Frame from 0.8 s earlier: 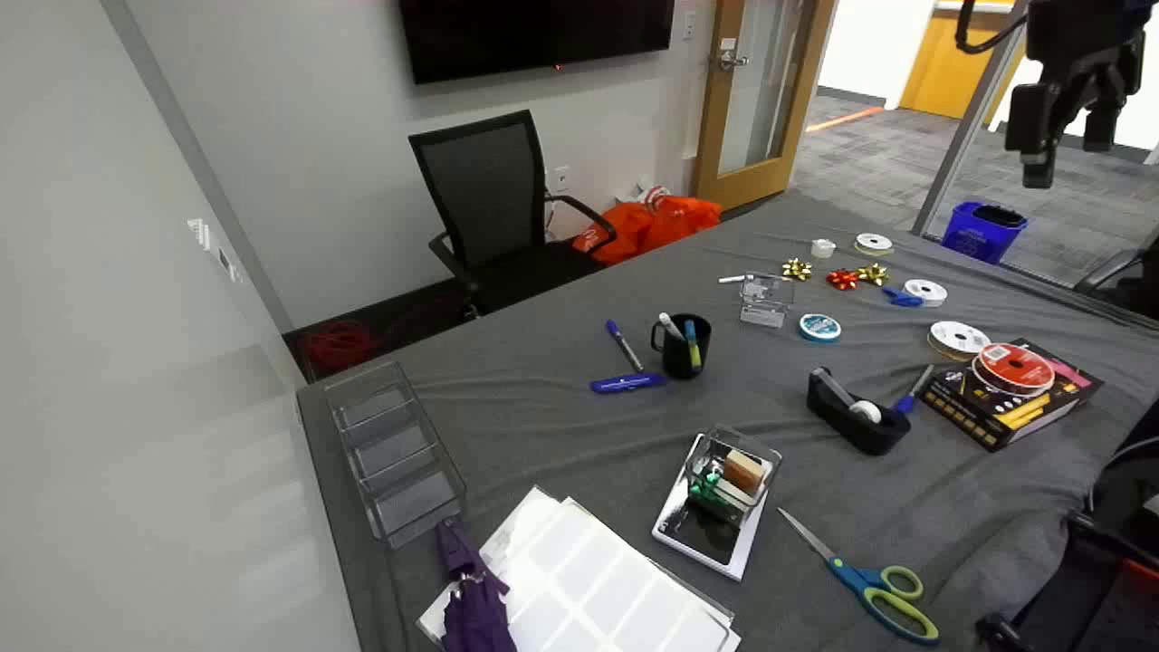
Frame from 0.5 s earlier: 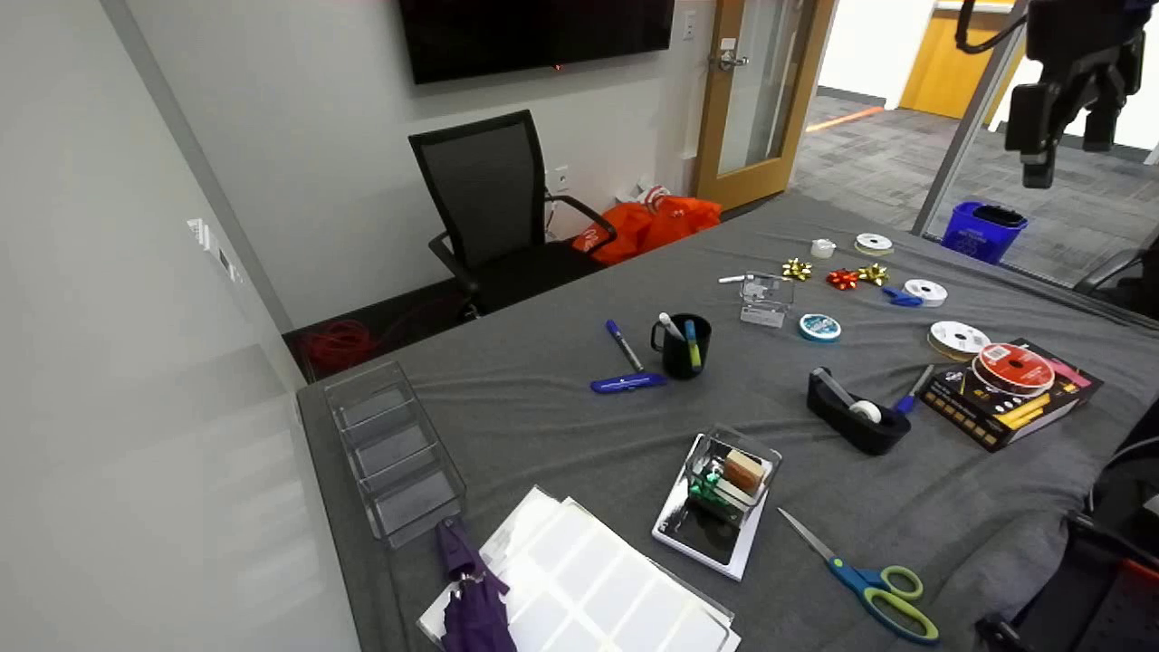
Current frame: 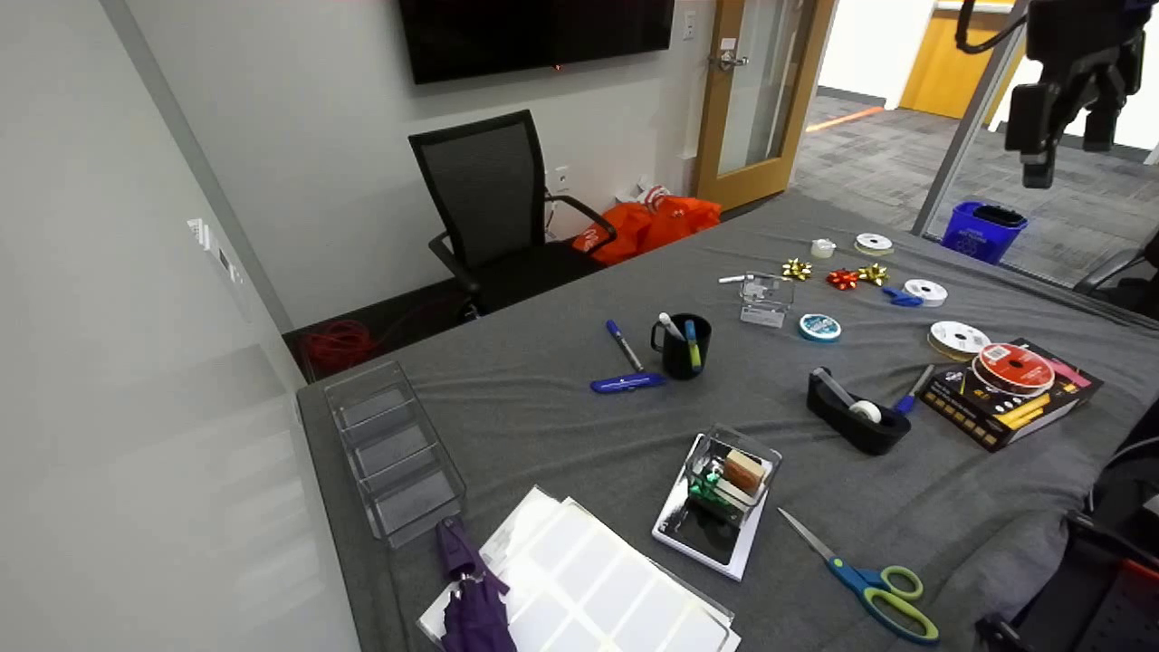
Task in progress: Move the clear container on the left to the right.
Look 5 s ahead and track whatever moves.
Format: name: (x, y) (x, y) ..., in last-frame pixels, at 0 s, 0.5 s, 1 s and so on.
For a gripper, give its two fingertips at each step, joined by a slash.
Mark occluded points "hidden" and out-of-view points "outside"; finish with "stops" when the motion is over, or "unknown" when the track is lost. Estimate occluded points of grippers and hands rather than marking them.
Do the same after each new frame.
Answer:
gripper: (1092, 147)/(1039, 181) (1086, 149)/(1034, 183) (1027, 191)/(978, 215) (952, 275)/(916, 280) (948, 281)/(914, 285) (886, 314)/(846, 323) (824, 393)/(782, 409) (811, 418)/(770, 435) (795, 430)/(755, 449) (782, 443)/(755, 457) (766, 446)/(760, 450)

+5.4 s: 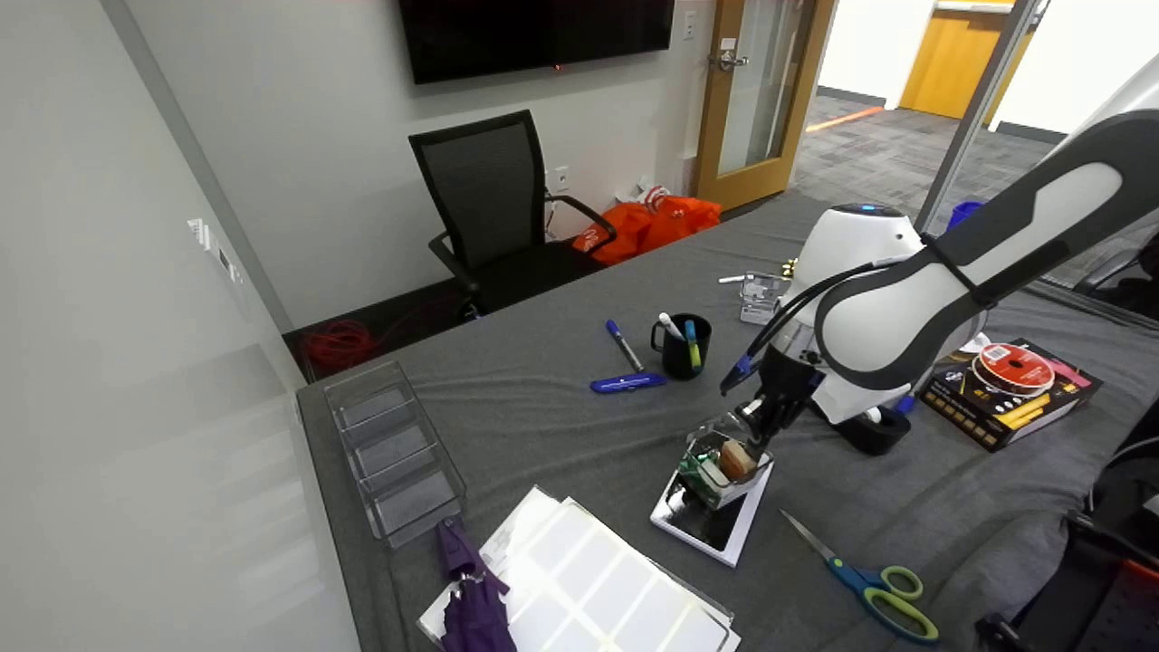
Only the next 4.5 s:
clear container with ribbon spools and a green bow: (723, 465) (736, 434) (778, 405) (856, 411) (931, 433) (976, 447) (966, 443) (953, 441) stops
gripper: (754, 448)/(752, 449) (765, 424)/(763, 425) (804, 394)/(802, 395) (883, 391)/(882, 392) (952, 401)/(951, 403) (994, 415)/(995, 417) (971, 410)/(971, 412) (967, 408)/(967, 412) (968, 382)/(970, 409) (954, 369)/(949, 408)

